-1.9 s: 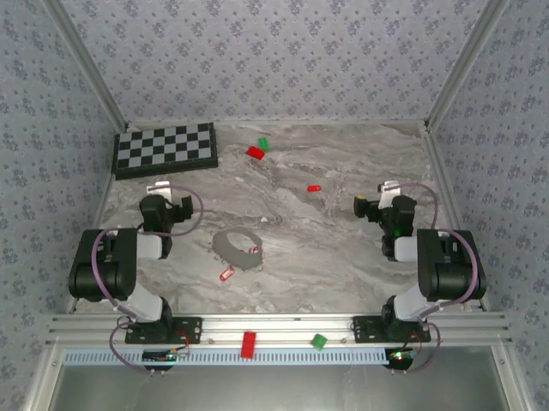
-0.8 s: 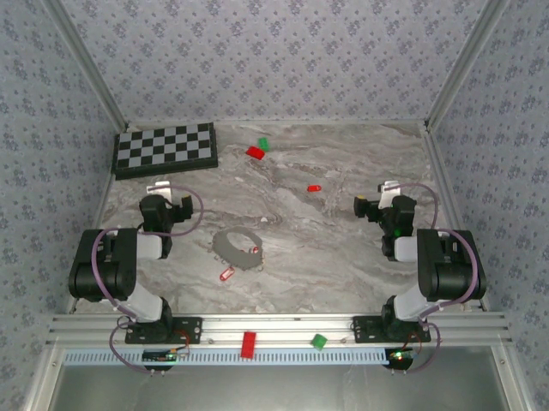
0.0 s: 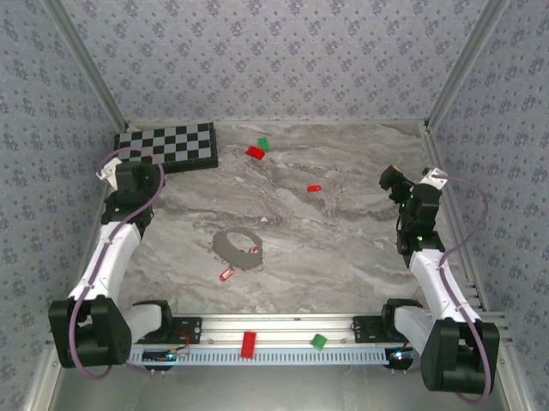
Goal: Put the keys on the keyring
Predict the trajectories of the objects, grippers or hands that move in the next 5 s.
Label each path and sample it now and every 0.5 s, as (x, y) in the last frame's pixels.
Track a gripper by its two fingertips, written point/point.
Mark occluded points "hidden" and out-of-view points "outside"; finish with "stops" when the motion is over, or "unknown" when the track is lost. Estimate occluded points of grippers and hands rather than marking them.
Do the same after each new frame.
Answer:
robot's left gripper: (120, 195)/(146, 174) (172, 217)/(200, 204) (192, 239)/(222, 234) (203, 253)/(219, 251) (212, 258)/(222, 258) (214, 255)/(223, 256) (210, 254)/(220, 255) (206, 253)/(217, 253) (205, 258)/(215, 259) (209, 253)/(218, 254) (213, 250)/(221, 252)
robot's right gripper: (394, 168)/(420, 184) (321, 187)/(348, 190) (299, 206)/(326, 203) (295, 208)/(322, 205) (294, 209)/(321, 205) (292, 210)/(320, 205) stops

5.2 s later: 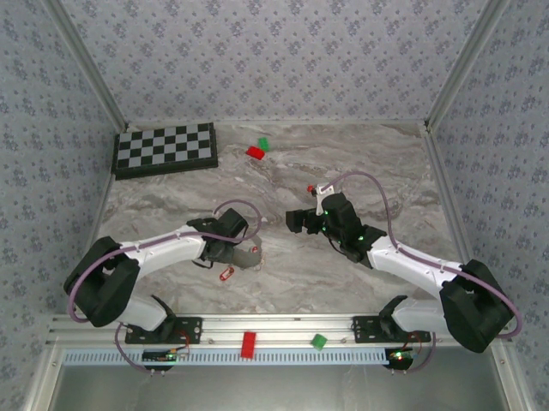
metal keyring plate with small rings: (237, 247) (237, 248) (237, 248) (238, 248) (238, 248) (238, 247) (239, 246) (240, 245) (242, 243) (248, 233) (258, 216)
red key tag with white label: (226, 274) (226, 274) (226, 274) (226, 274) (226, 274) (226, 274) (226, 274) (226, 274) (229, 271) (240, 261) (256, 247)
robot's left gripper: (212, 250)/(222, 252) (210, 254)/(222, 253) (210, 257)/(220, 256) (212, 256)/(221, 254) (211, 257)/(221, 255) (213, 257)/(218, 256) (218, 254)/(220, 254) (219, 255)/(221, 255) (220, 253)/(220, 253) (227, 234)/(227, 234) (245, 212)/(245, 212)

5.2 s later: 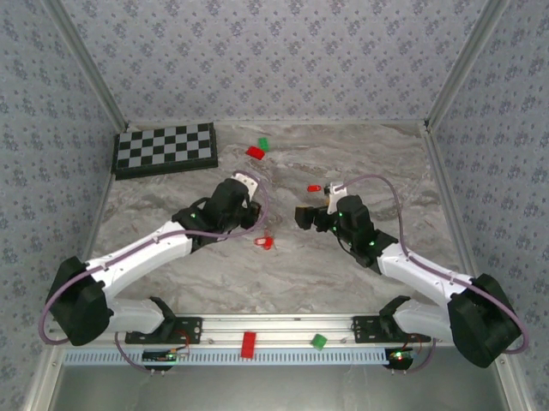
metal keyring plate with small rings: (262, 210) (269, 212) (277, 215) (282, 214) (287, 212) (288, 212) (286, 212) (285, 212) (287, 213) (290, 216) (290, 218)
red key tag with white label: (262, 241) (271, 250) (279, 259) (289, 258) (296, 252) (297, 250) (295, 249) (288, 248) (289, 250) (292, 253) (283, 257)
robot's left gripper: (254, 204)/(254, 204) (270, 210)/(271, 210) (279, 212)/(279, 212) (283, 209)/(283, 209) (283, 204)/(283, 204) (284, 204)/(284, 204) (285, 205)/(285, 205) (285, 203)/(285, 203) (285, 202)/(285, 202) (282, 201)/(286, 204) (274, 195)/(278, 200)
robot's right gripper: (299, 207)/(325, 203) (298, 210)/(316, 205) (304, 210)/(314, 207) (296, 210)/(302, 207) (299, 203)/(305, 200) (301, 201)/(306, 199) (294, 200)/(297, 198) (292, 202)/(295, 199) (288, 205)/(290, 204) (290, 206)/(290, 206) (292, 210)/(292, 210)

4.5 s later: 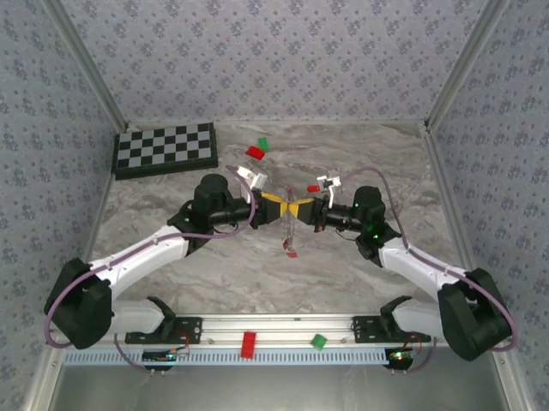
metal keyring plate with small rings: (290, 216) (290, 218) (284, 217) (282, 219) (282, 217) (282, 215) (280, 210) (275, 204) (274, 199) (283, 200) (289, 202)
red key tag with white label: (292, 253) (283, 257) (271, 254) (280, 267) (277, 267) (275, 267) (277, 261) (282, 251) (286, 243) stops
robot's left gripper: (282, 200)/(286, 204) (274, 196)/(278, 200) (277, 200)/(281, 206) (281, 205)/(284, 210) (284, 211)/(284, 211) (282, 207)/(282, 207) (283, 198)/(283, 198) (270, 185)/(270, 185) (268, 184)/(268, 184) (283, 188)/(283, 188) (287, 193)/(287, 193)
robot's right gripper: (290, 207)/(290, 207) (292, 210)/(292, 210) (291, 211)/(291, 211) (287, 211)/(287, 211) (287, 212)/(287, 212) (296, 208)/(300, 203) (300, 201)/(305, 197) (296, 200)/(300, 196) (292, 202)/(297, 199) (290, 204)/(294, 200) (296, 204)/(301, 200)

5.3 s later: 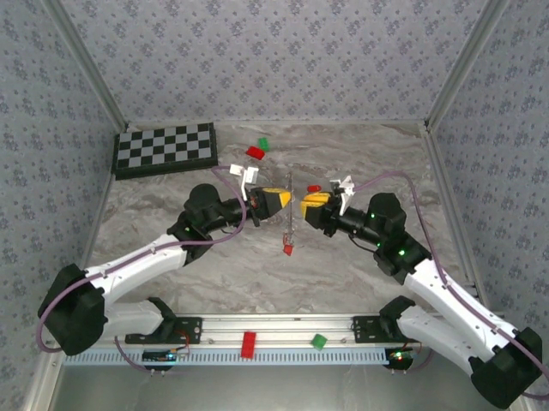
robot's left gripper: (289, 193)/(289, 193) (291, 197)/(291, 197) (291, 200)/(291, 200) (291, 200)/(291, 200) (290, 198)/(291, 200) (285, 190)/(287, 193) (290, 196)/(292, 198) (294, 199)/(294, 200) (294, 198)/(294, 199) (293, 199)/(293, 199) (292, 204)/(292, 204)

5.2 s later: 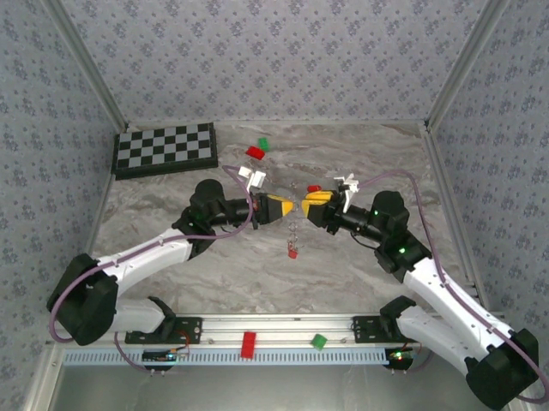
red key tag with white label: (293, 253) (299, 255) (306, 256) (307, 258) (300, 260) (293, 262) (290, 266) (284, 254) (282, 253) (287, 259) (294, 260)
robot's right gripper: (303, 202)/(307, 198) (298, 207)/(301, 203) (294, 208)/(296, 206) (294, 211)/(299, 205) (296, 213)/(299, 207) (295, 212)/(296, 211) (295, 211)/(295, 211) (295, 209)/(295, 209) stops

